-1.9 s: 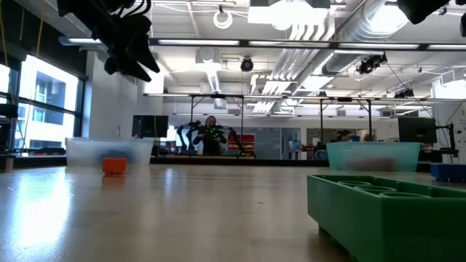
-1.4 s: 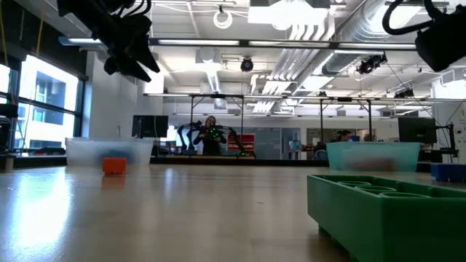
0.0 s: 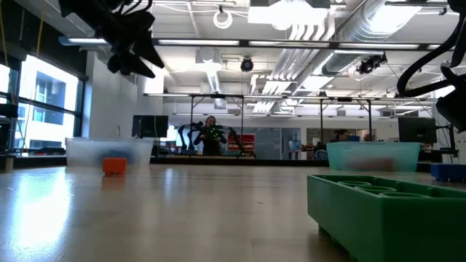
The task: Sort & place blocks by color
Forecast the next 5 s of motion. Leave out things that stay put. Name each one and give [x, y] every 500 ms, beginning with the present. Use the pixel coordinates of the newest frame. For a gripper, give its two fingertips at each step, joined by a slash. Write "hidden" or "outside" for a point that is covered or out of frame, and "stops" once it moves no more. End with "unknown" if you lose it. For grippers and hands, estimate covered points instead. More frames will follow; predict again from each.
green block: hidden [315, 77] [281, 52] [255, 16] [248, 4] [246, 1] [246, 1] [244, 1] [236, 1] [233, 1] [221, 2]
robot's left gripper: [155, 77]/[163, 68] [169, 61]/[173, 47] [177, 44]/[177, 26] [189, 22]/[186, 0] [212, 8]/outside [228, 11]/outside [229, 9]/outside [229, 3]/outside outside outside outside
robot's right gripper: outside [414, 134]/[417, 139] [273, 65]/[277, 71] [242, 26]/[244, 31] [235, 3]/[236, 8] outside/[232, 5] outside/[233, 5] [234, 3]/[234, 8] outside/[224, 4] outside/[222, 0] outside/[225, 9]

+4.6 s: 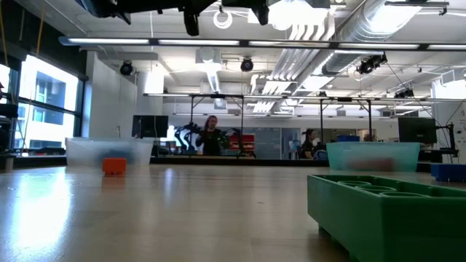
green block: [233, 1] [218, 3] [204, 4] [130, 3] [32, 8] hidden hidden hidden hidden hidden hidden
robot's left gripper: outside outside outside [150, 2]/outside [32, 15]/outside outside outside outside outside outside outside
robot's right gripper: outside/[222, 1] outside/[226, 11] [245, 4]/[249, 31] [268, 15]/[274, 41] [296, 16]/[304, 41] [324, 8]/[331, 34] outside/[339, 27] outside/[344, 26] [381, 25]/[378, 39] [416, 71]/[407, 71] [451, 101]/[433, 96]

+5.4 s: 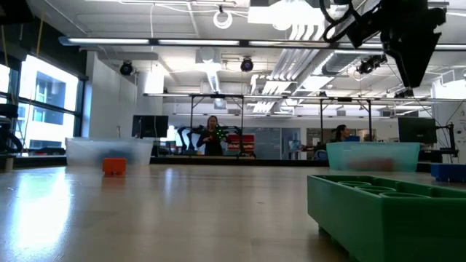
blue block: [451, 172] [451, 172] [451, 172] [451, 172] [451, 172] [381, 146] [299, 77] [266, 21] [253, 10] [242, 9] [232, 8]
robot's left gripper: outside outside outside [41, 0]/outside [120, 25]/outside [160, 13]/outside [170, 15]/outside [186, 5]/outside outside outside outside
robot's right gripper: [417, 90]/[410, 88] [404, 87]/[402, 89] [450, 133]/[441, 132] outside outside [416, 165]/[415, 166] [294, 88]/[296, 94] [258, 24]/[258, 32] outside outside outside/[216, 4]

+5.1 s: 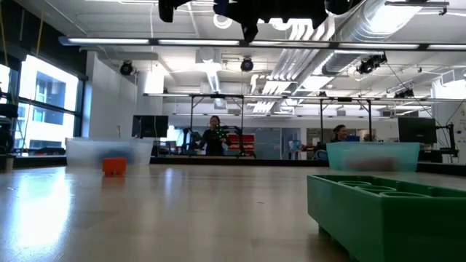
blue block: [229, 8] [228, 9] [227, 10] [213, 20] [168, 68] [133, 99] [122, 122] [121, 140] [120, 155] stops
robot's left gripper: outside [223, 3]/outside [230, 1]/outside [225, 12]/[227, 3] [177, 70]/[181, 68] [139, 103]/[144, 103] [127, 125]/[133, 126] [124, 140]/[134, 141] [122, 138]/[138, 139] [144, 116]/[160, 109] [138, 105]/[154, 98]
robot's right gripper: outside/[216, 4] outside/[215, 6] [217, 2]/[215, 12] [216, 15]/[216, 32] [218, 25]/[220, 42] [218, 25]/[219, 42] [218, 24]/[219, 42] [218, 24]/[219, 41] [218, 24]/[219, 42] [217, 20]/[218, 39] [222, 41]/[227, 59]

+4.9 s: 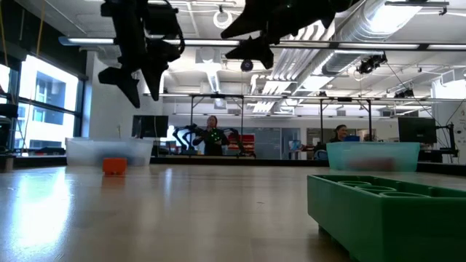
orange block: [114, 166] [114, 166] [114, 166] [114, 166] [114, 166] [114, 166] [129, 155] [148, 141] [182, 93] [204, 37] [209, 14]
robot's left gripper: [138, 107]/[155, 101] [134, 102]/[157, 96] [123, 100]/[152, 95] [107, 129]/[139, 129] [94, 152]/[128, 155] [95, 169]/[128, 174] [112, 170]/[131, 173] [128, 162]/[138, 164] [177, 103]/[183, 98] [198, 47]/[199, 38] [209, 22]/[209, 11]
robot's right gripper: [221, 37]/[225, 55] [228, 50]/[231, 66] [235, 59]/[236, 71] [239, 64]/[238, 74] [241, 66]/[240, 76] [243, 69]/[242, 79] [243, 69]/[242, 79] [243, 70]/[242, 80] [231, 48]/[233, 65] outside/[214, 23] outside/[209, 4]

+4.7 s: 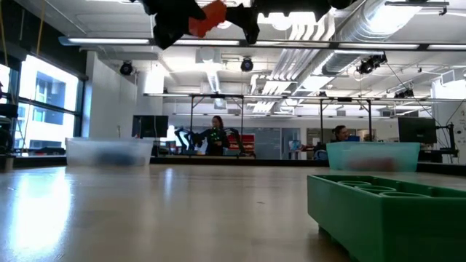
orange block: [207, 18] [210, 11] [213, 4] [217, 10] [221, 20] [252, 45] [300, 80] [344, 110] [360, 124] [357, 139] [364, 153]
robot's left gripper: [202, 33]/[202, 22] [212, 19]/[211, 9] [216, 8]/outside [218, 7]/outside [217, 20]/[219, 1] [206, 42]/[212, 26] [204, 44]/[210, 30] stops
robot's right gripper: outside/[211, 11] outside/[208, 0] outside/[208, 1] outside outside/[210, 9] [229, 49]/[233, 57] [282, 94]/[288, 96] [333, 113]/[339, 111] [350, 127]/[357, 125] [347, 140]/[355, 140] [346, 142]/[359, 142]

